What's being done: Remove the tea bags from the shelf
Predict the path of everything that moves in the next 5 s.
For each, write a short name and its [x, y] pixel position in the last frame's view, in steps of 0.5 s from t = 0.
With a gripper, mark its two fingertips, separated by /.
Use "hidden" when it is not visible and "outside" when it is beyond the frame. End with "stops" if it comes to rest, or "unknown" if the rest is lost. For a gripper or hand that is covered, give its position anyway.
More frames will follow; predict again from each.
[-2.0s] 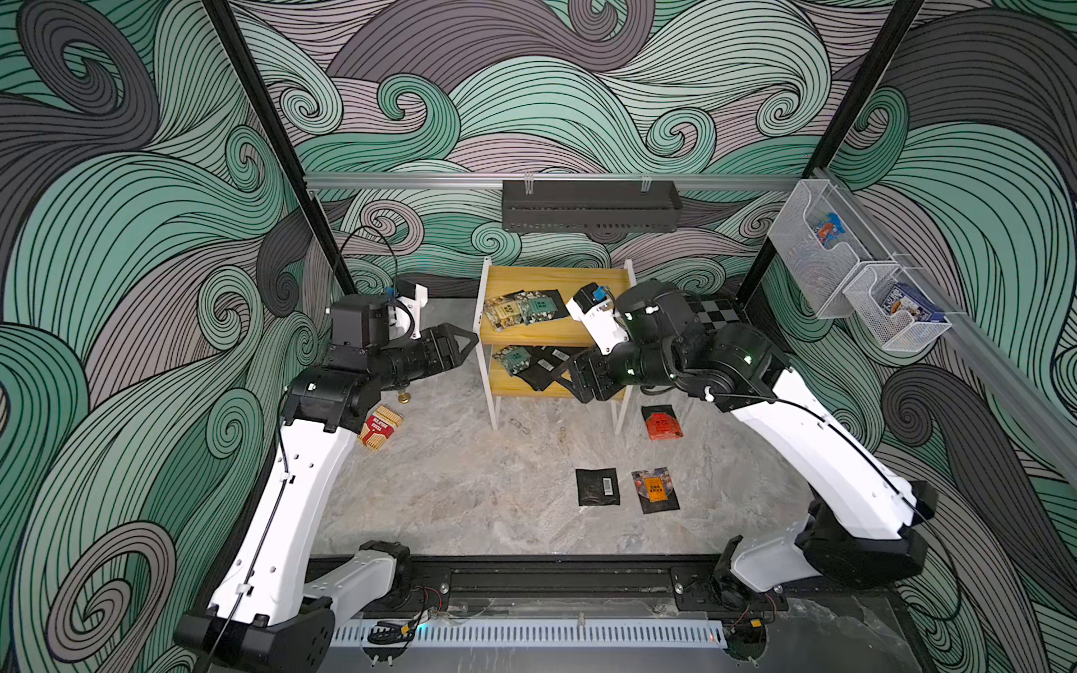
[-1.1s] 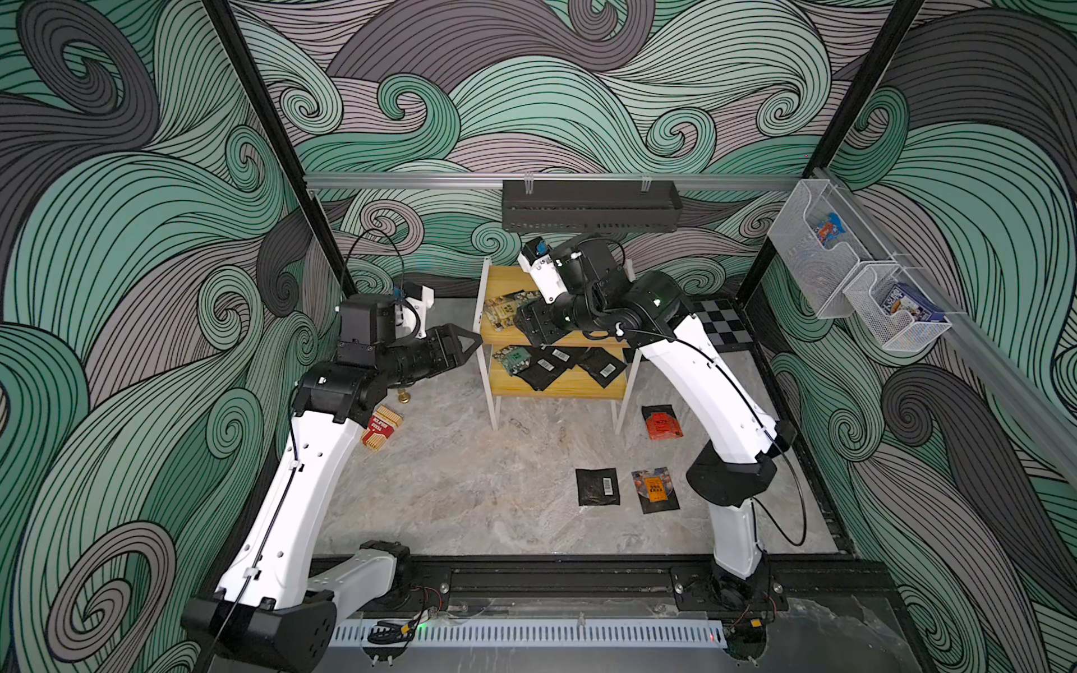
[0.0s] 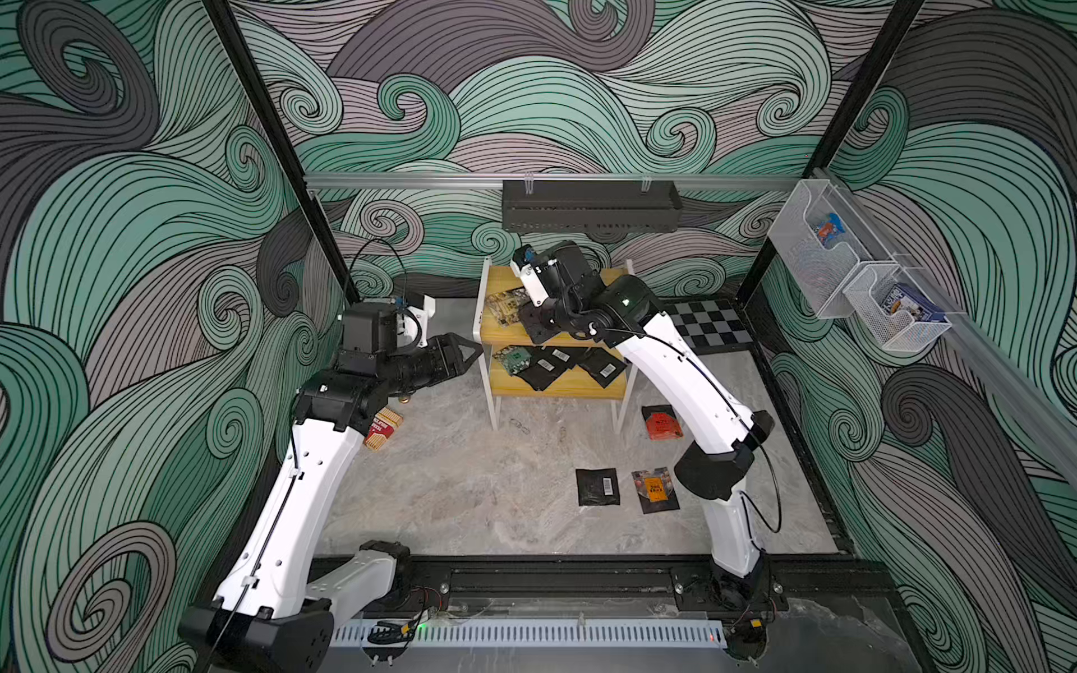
green-label tea bag: hidden hidden hidden [554, 288] [567, 307] [576, 351] [573, 410] [558, 453] [547, 471] [537, 478] [533, 475]
robot's left gripper: [464, 356]/[481, 349] [464, 358]/[481, 351] [463, 358]/[480, 352] [462, 359]/[479, 353] [459, 368]/[477, 361] [462, 398]/[480, 391] [464, 418]/[482, 410] [462, 427]/[480, 419] stops
robot's right gripper: [524, 317]/[538, 309] [533, 315]/[536, 314] [539, 314]/[539, 314] [551, 302]/[551, 302] [572, 305]/[572, 305] [581, 362]/[581, 362] [580, 419]/[580, 419] [563, 464]/[563, 464] [542, 477]/[542, 477] [534, 490]/[534, 490] [524, 493]/[529, 487]

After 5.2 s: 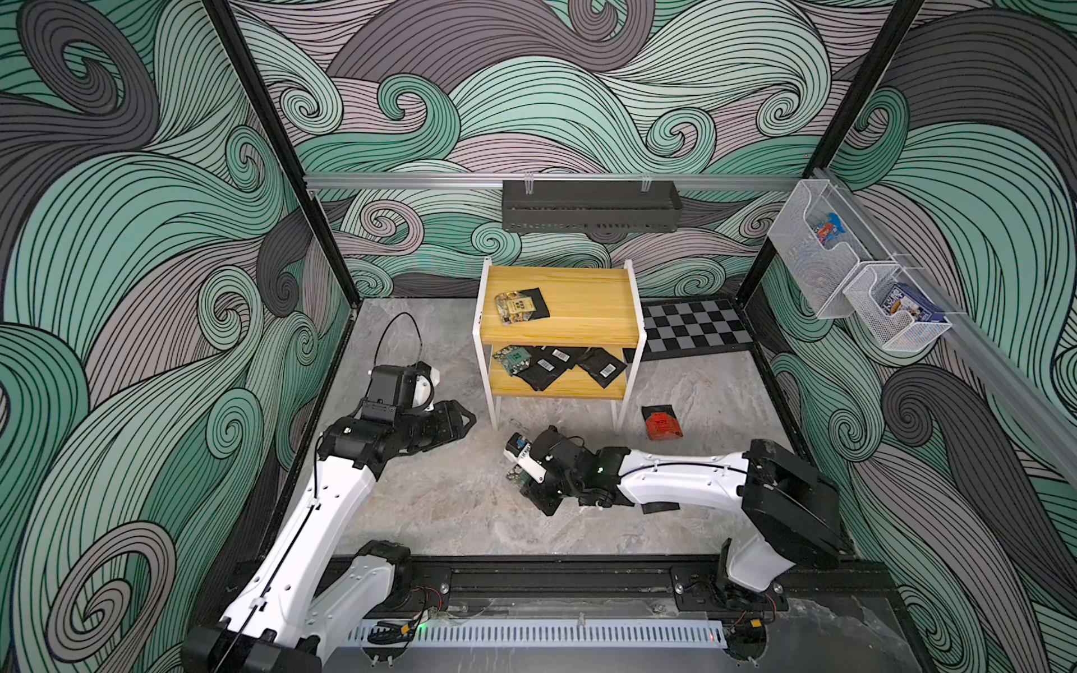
yellow-label tea bag: [522, 305] [522, 305] [522, 305] [522, 305] [522, 305] [522, 305] [522, 305] [525, 305] [533, 309] [540, 321] [546, 329]
robot's left gripper: [456, 426]/[475, 419] [456, 407]/[475, 400] [455, 376]/[475, 368] [452, 354]/[473, 345] [459, 331]/[481, 322] [489, 290]/[520, 288] [507, 296]/[543, 305] [503, 295]/[540, 308] [514, 307]/[548, 318] [522, 325]/[555, 343] [523, 329]/[550, 348]
robot's right gripper: [523, 492]/[529, 483] [530, 475]/[540, 461] [550, 441]/[563, 427] [560, 427]/[575, 414] [563, 395]/[578, 382] [574, 385]/[593, 373] [596, 408]/[617, 395] [600, 414]/[621, 401] stops

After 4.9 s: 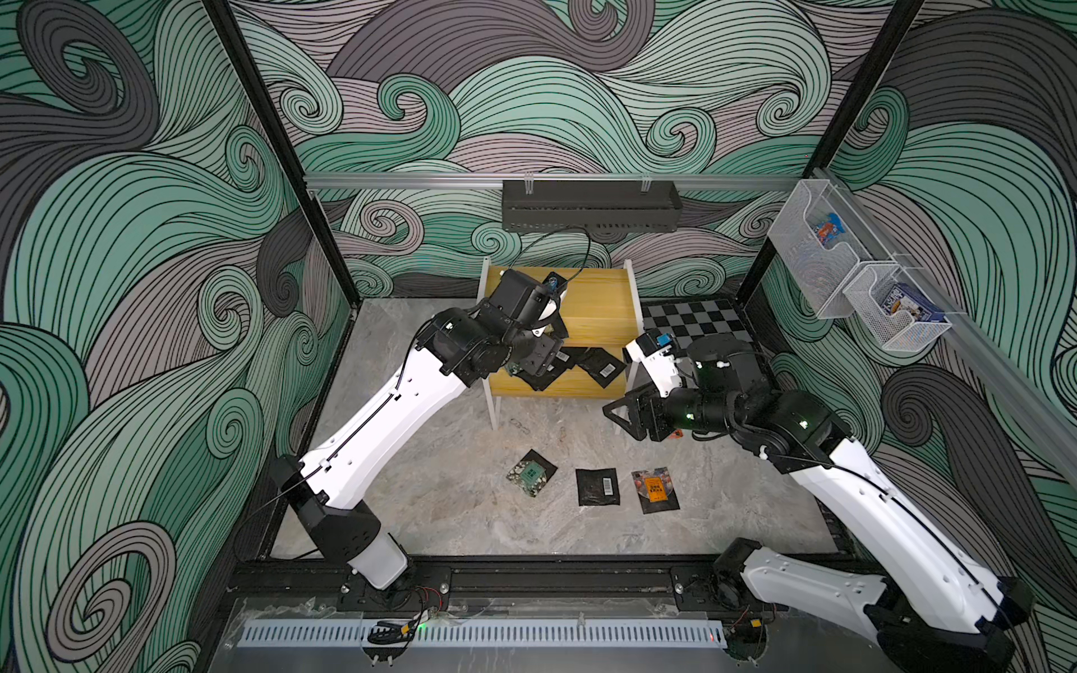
yellow-label tea bag: [545, 328] hidden hidden hidden [512, 360] [478, 407] hidden hidden hidden [471, 480] [469, 477]
robot's left gripper: [523, 327]/[552, 348] [526, 340]/[541, 351] [522, 355]/[525, 357] [515, 356]/[515, 356] [493, 380]/[493, 380] [457, 445]/[457, 445] [448, 462]/[448, 462] [450, 483]/[450, 483] [464, 489]/[464, 489] [464, 491]/[473, 493] [462, 487]/[475, 490]

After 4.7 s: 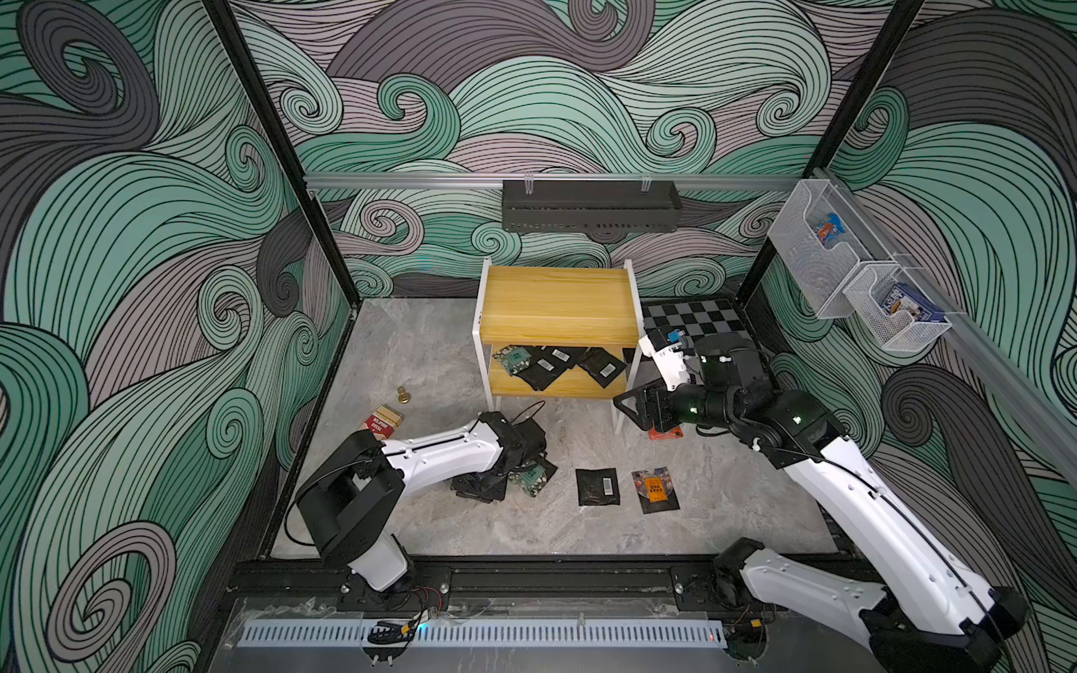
black tea bag with barcode: [602, 365] [602, 365] [602, 365] [602, 365] [602, 365] [602, 365] [602, 365] [602, 365] [605, 365] [617, 364] [656, 365]
robot's left gripper: [463, 491]/[474, 493] [465, 478]/[480, 481] [472, 463]/[492, 466] [493, 451]/[516, 457] [515, 441]/[537, 447] stops
robot's right gripper: [616, 401]/[637, 392] [616, 399]/[637, 390] [617, 397]/[639, 389] [627, 394]/[648, 390] [640, 382]/[662, 384] [651, 361]/[670, 373] [629, 355]/[645, 369] [606, 360]/[620, 371] [607, 363]/[616, 370] [628, 361]/[629, 362] [663, 359]/[663, 359]

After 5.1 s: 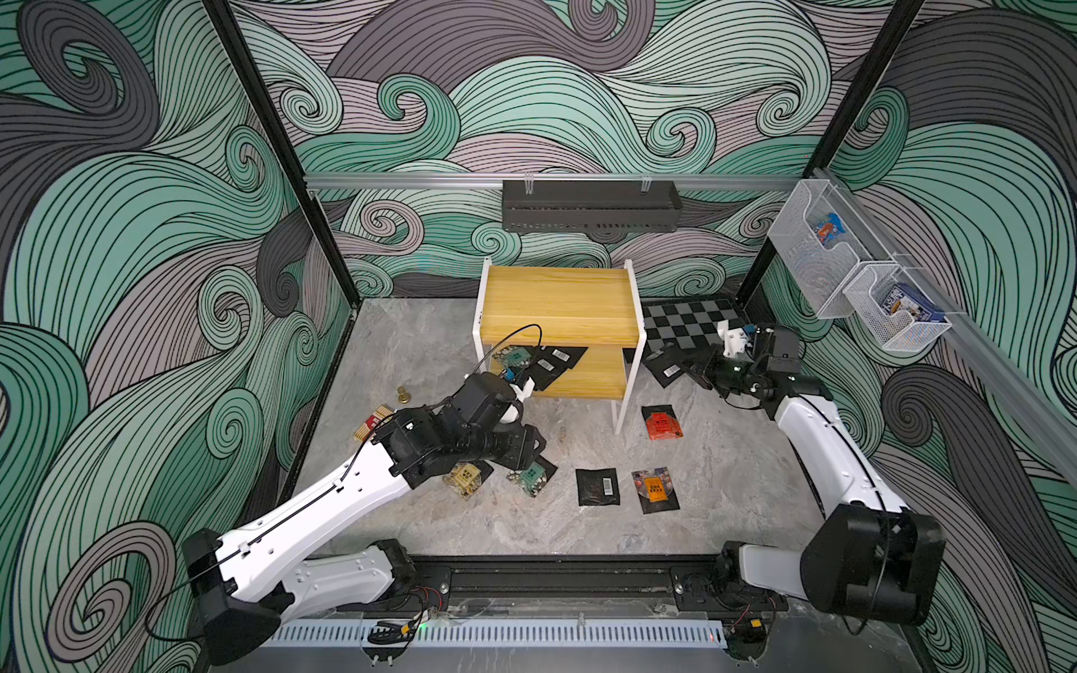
black tea bag with barcode: [666, 365] [702, 387] [710, 401] [705, 412] stops
robot's left gripper: [522, 436]/[544, 444] [520, 437]/[542, 445] [517, 435]/[539, 443] [516, 435]/[538, 442] [515, 436]/[537, 444] [512, 434]/[534, 441] [503, 431]/[526, 438] [479, 426]/[502, 427] [459, 421]/[480, 416] [452, 413]/[471, 404] [455, 394]/[472, 381]
robot's right gripper: [678, 362]/[678, 362] [712, 385]/[712, 385] [721, 401]/[721, 401] [716, 415]/[717, 417] [715, 408]/[724, 423] [722, 398]/[734, 419] [697, 381]/[711, 400] [669, 382]/[685, 394] [655, 381]/[669, 388] [647, 378]/[659, 382] [644, 377]/[654, 379]

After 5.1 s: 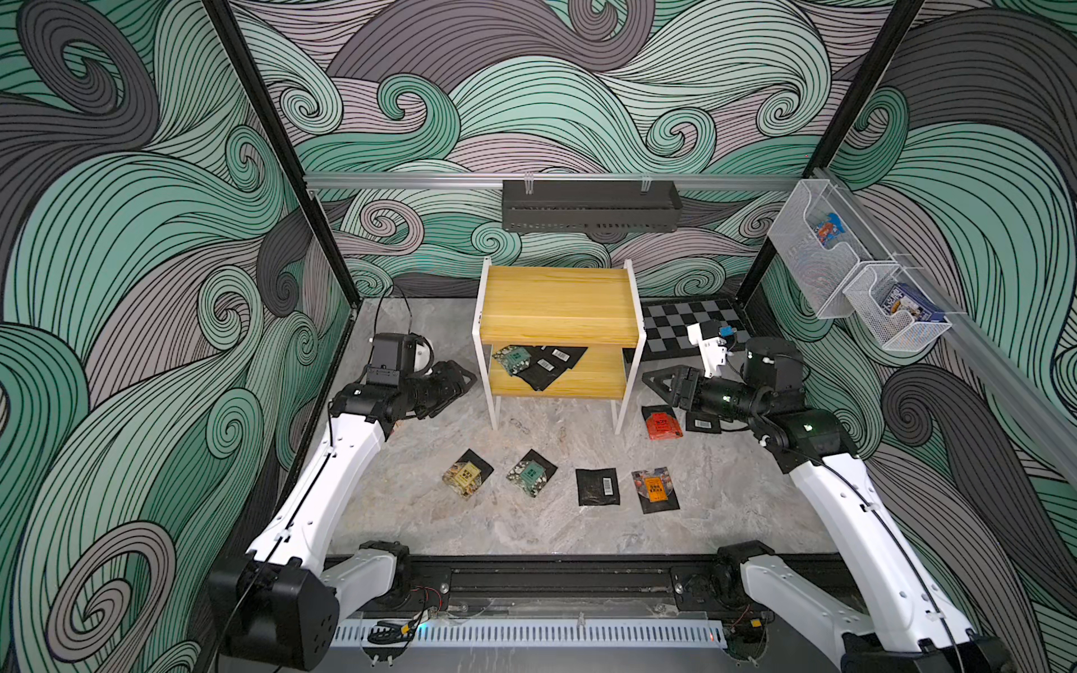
green-label tea bag: [515, 358] [515, 358] [515, 358] [515, 358] [514, 358] [505, 358] [483, 354] [463, 360] [459, 392] [458, 409] [461, 417]
robot's left gripper: [457, 391]/[474, 378] [471, 373]/[485, 357] [485, 360]/[497, 344] [495, 366]/[508, 352] [496, 368]/[505, 359] [488, 362]/[492, 358] [476, 355]/[476, 354] [443, 359]/[443, 358] [446, 397]/[446, 396] [444, 410]/[445, 409] [450, 419]/[451, 418]

